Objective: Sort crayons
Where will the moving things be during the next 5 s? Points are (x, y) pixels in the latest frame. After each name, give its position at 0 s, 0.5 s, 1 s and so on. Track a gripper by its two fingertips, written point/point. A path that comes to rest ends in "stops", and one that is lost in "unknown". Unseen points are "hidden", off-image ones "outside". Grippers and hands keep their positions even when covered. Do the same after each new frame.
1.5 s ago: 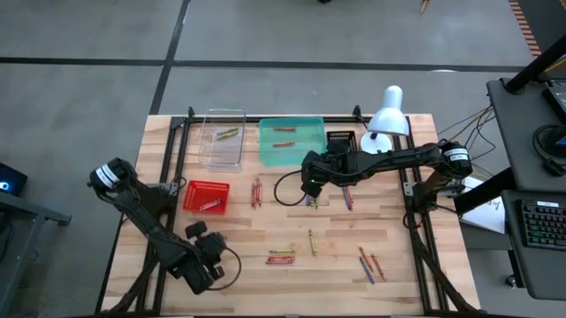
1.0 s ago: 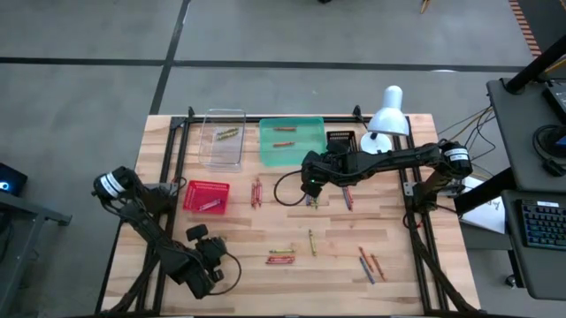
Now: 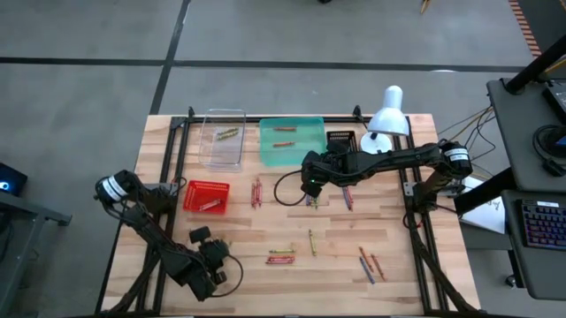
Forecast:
robot's left gripper: (222, 249)/(224, 254) (222, 253)/(222, 253) (228, 239)/(228, 239) (230, 207)/(230, 207) (219, 161)/(219, 161) (223, 136)/(223, 136) (224, 139)/(224, 139) (224, 136)/(225, 138) (225, 132)/(227, 135) (241, 134)/(243, 137) (253, 150)/(254, 153)

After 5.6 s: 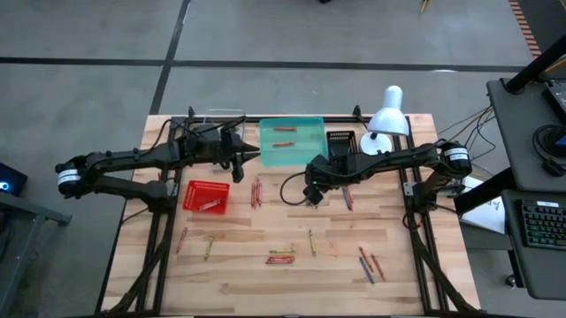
robot's left gripper: (259, 150)/(260, 153) (263, 148)/(263, 151) (268, 146)/(269, 149) stops
robot's right gripper: (319, 182)/(321, 180) (337, 211)/(339, 209) (355, 253)/(357, 252) (361, 260)/(363, 259) (357, 262)/(360, 260) (354, 268)/(359, 264) (358, 264)/(364, 260) (358, 265)/(363, 260) (359, 264)/(363, 260) (358, 263)/(360, 261) (357, 262)/(358, 262)

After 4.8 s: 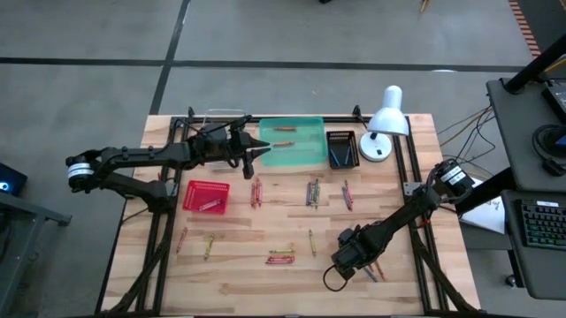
blue crayon: (367, 270) (359, 267) hidden hidden (338, 149) hidden hidden hidden hidden hidden hidden
robot's left gripper: (270, 145)/(270, 148) (270, 145)/(270, 148) (270, 145)/(270, 148) (270, 144)/(271, 147) (270, 144)/(271, 147) (269, 141)/(270, 144) (268, 142)/(269, 146) (265, 163)/(265, 166) (242, 190)/(244, 192) (226, 219)/(228, 221) (215, 232)/(219, 237)
robot's right gripper: (358, 262)/(358, 262) (350, 257)/(350, 257) (322, 215)/(322, 215) (323, 145)/(323, 145) (337, 132)/(337, 132) (335, 136)/(337, 135) (332, 136)/(335, 135) (318, 140)/(320, 138) (309, 142)/(312, 139) (308, 145)/(310, 142) (307, 148)/(309, 145)

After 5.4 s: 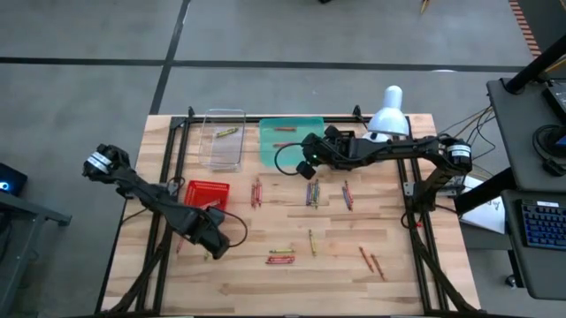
yellow crayon: (209, 247) (209, 247) (209, 247) (208, 247) (211, 236) hidden hidden hidden hidden (226, 130) (227, 140)
robot's left gripper: (206, 235)/(213, 241) (205, 237)/(211, 243) (209, 240)/(213, 244) (213, 244)/(213, 244) (216, 235)/(216, 235) (229, 191)/(229, 191) (228, 138)/(228, 138) (228, 113)/(229, 113) (231, 120)/(231, 120) (230, 125)/(230, 125) (229, 133)/(229, 133)

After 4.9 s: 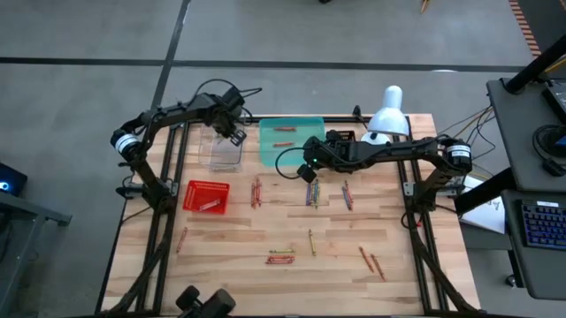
robot's left gripper: (228, 133)/(228, 133) (229, 133)/(229, 134) (226, 133)/(230, 136) (233, 139)/(236, 143) (231, 178)/(234, 182) (212, 221)/(214, 225) (190, 242)/(191, 244) (185, 232)/(187, 234) (183, 229)/(188, 234) (187, 232)/(189, 233) (196, 238)/(196, 239)

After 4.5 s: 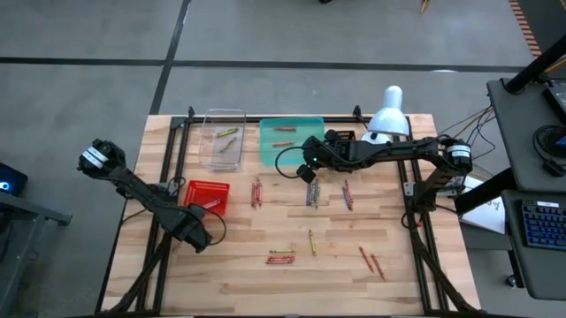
red crayon: (180, 238) hidden hidden hidden (200, 196) stops
robot's left gripper: (187, 232)/(189, 233) (196, 238)/(196, 239) (214, 230)/(214, 230) (213, 196)/(213, 196) (211, 193)/(211, 193) (218, 194)/(218, 194) (218, 191)/(217, 193) (226, 187)/(226, 189) (252, 169)/(252, 171) (257, 161)/(257, 164) (262, 162)/(263, 165)
robot's right gripper: (306, 154)/(308, 151) (306, 154)/(308, 151) (306, 154)/(308, 151) (306, 154)/(308, 151) (306, 154)/(308, 151) (306, 154)/(308, 151) (306, 154)/(308, 151) (304, 158)/(306, 155) (300, 174)/(302, 171) (329, 188)/(332, 186) (343, 193)/(345, 192)

